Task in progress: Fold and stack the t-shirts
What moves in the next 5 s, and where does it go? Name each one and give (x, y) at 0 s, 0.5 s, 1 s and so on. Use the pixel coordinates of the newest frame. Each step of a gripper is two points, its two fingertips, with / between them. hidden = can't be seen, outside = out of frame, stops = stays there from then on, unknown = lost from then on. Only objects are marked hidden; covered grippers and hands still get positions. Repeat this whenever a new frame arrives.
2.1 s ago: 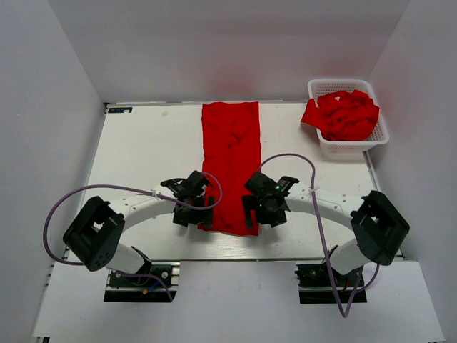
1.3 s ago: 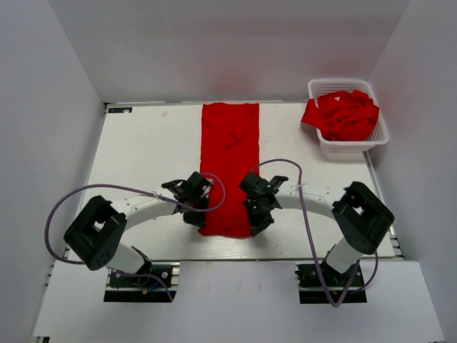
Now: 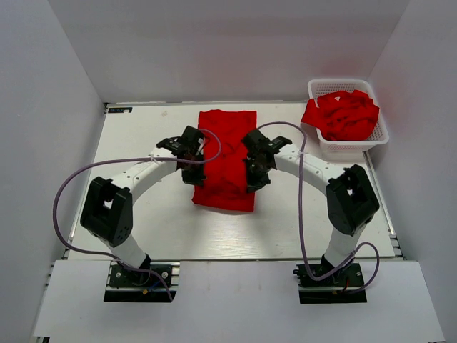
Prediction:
red t-shirt: (226, 161) (226, 156) (225, 152) stops
robot's left gripper: (203, 185)/(203, 185) (203, 164)/(203, 164) (203, 155)/(203, 155) (193, 152)/(207, 151) (183, 140)/(203, 137) (205, 159)/(222, 159) (209, 157)/(226, 156) (204, 137)/(222, 136) (181, 145)/(202, 143) (177, 191)/(199, 189) (180, 185)/(200, 183)
robot's right gripper: (248, 192)/(248, 192) (246, 171)/(246, 171) (248, 160)/(248, 160) (243, 155)/(251, 155) (242, 149)/(262, 150) (231, 160)/(249, 159) (225, 158)/(242, 158) (231, 140)/(248, 142) (247, 155)/(266, 157) (242, 185)/(262, 187) (240, 182)/(260, 186)

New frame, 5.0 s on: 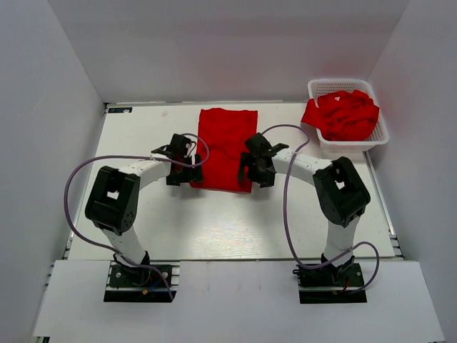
red t-shirt: (225, 151) (226, 153) (228, 155) (228, 155) (228, 149) (227, 143) (228, 136) (230, 134) (230, 131) (230, 131) (225, 132)
robot's left gripper: (180, 184)/(200, 182) (204, 184)/(204, 184) (197, 198)/(197, 198) (200, 162)/(200, 162) (201, 138)/(201, 138) (204, 125)/(204, 125) (205, 113)/(205, 113) (199, 115)/(217, 113) (196, 110)/(214, 109) (197, 125)/(214, 126) (207, 128)/(207, 128)
robot's right gripper: (240, 182)/(260, 186) (247, 187)/(247, 187) (256, 197)/(256, 197) (259, 169)/(259, 169) (256, 138)/(256, 138) (257, 132)/(257, 132) (256, 119)/(256, 119) (253, 110)/(267, 116) (259, 106)/(275, 109) (261, 133)/(279, 136) (267, 123)/(286, 125)

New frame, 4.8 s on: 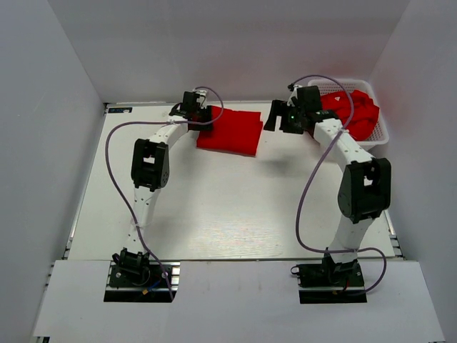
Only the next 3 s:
red t-shirt: (230, 131) (219, 133) (170, 131) (147, 124) (136, 125) stops
robot's left gripper: (201, 128)/(212, 128) (198, 131)/(198, 131) (148, 128)/(148, 128) (120, 113)/(120, 113) (103, 118)/(121, 117) (110, 103)/(131, 101) (188, 157)/(210, 158)
robot's right gripper: (265, 128)/(284, 130) (271, 128)/(290, 130) (275, 125)/(295, 127) (278, 122)/(299, 125) (280, 121)/(301, 124) (280, 123)/(300, 126) (281, 147)/(302, 151)

